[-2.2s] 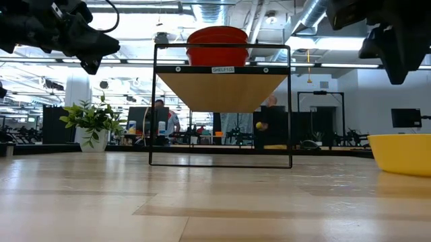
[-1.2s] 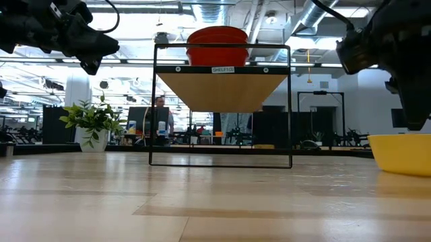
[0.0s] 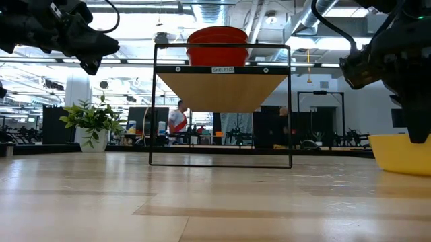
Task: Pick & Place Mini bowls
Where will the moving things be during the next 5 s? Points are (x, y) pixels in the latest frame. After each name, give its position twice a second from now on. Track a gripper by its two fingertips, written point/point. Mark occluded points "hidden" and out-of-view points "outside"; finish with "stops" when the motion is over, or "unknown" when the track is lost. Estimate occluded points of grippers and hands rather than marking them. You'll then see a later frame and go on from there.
yellow mini bowl: (424, 155) (425, 154) (427, 154) (425, 149) (411, 122) (375, 79) (325, 60) (277, 63) (249, 65) hidden hidden
robot's left gripper: (119, 49)/(117, 45) (119, 49)/(117, 45) (119, 49)/(117, 45) (119, 49)/(117, 45) (119, 49)/(117, 45) (119, 49)/(117, 45) (119, 48)/(117, 44) (120, 47)/(117, 44) (116, 38)/(113, 35) (119, 50)/(116, 46) (119, 49)/(116, 45)
robot's right gripper: (418, 146)/(420, 149) (423, 148)/(425, 150) (421, 149)/(421, 149) (417, 145)/(417, 145) (404, 108)/(404, 108) (358, 54)/(358, 54) (308, 35)/(308, 36) (273, 37)/(273, 37) (234, 60)/(234, 60) (226, 62)/(226, 62) (227, 63)/(227, 63)

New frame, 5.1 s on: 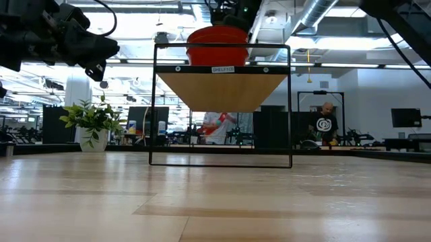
robot's right gripper: (227, 65)/(227, 65) (227, 71)/(227, 71) (231, 72)/(231, 72) (230, 71)/(230, 71) (231, 72)/(231, 72) (236, 61)/(236, 61) (258, 76)/(258, 77) (254, 85)/(254, 86) (248, 89)/(248, 89) (244, 88)/(244, 88) (258, 80)/(258, 80)

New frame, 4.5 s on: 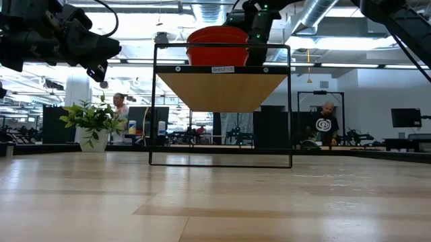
robot's left gripper: (121, 49)/(118, 45) (121, 49)/(118, 45) (116, 45)/(112, 41) (116, 46)/(112, 41) (103, 37)/(97, 32) (100, 35)/(94, 30) (96, 33)/(90, 28) stops
robot's right gripper: (244, 88)/(244, 88) (258, 80)/(258, 80) (285, 42)/(285, 42) (364, 15)/(364, 15) outside outside outside outside outside outside outside

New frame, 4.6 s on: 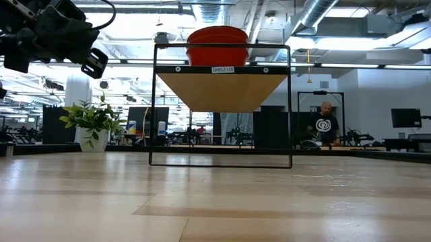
yellow mini bowl: hidden hidden hidden (395, 20) (324, 29) (270, 49) hidden hidden hidden hidden hidden
robot's right gripper: outside outside outside outside (324, 14)/(324, 14) (279, 41)/(279, 41) (242, 54)/(242, 54) (229, 56)/(229, 56) (231, 62)/(231, 62) (230, 73)/(230, 73) (231, 73)/(231, 73)

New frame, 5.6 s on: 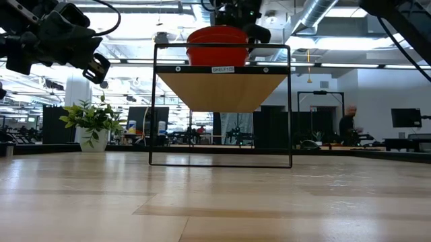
robot's left gripper: (99, 40)/(93, 35) (99, 40)/(93, 35) (98, 39)/(91, 34) (91, 33)/(84, 27) (92, 25)/(85, 20) (92, 23)/(85, 17) outside outside outside (100, 23)/(94, 17) (100, 21)/(94, 14)
robot's right gripper: (231, 71)/(229, 71) (234, 57)/(232, 56) (264, 29)/(264, 29) (270, 16)/(270, 16) (262, 45)/(262, 45) (290, 40)/(290, 40) (318, 49)/(318, 49) (335, 42)/(335, 42) (335, 45)/(335, 45) (328, 58)/(328, 58) (329, 62)/(329, 62)

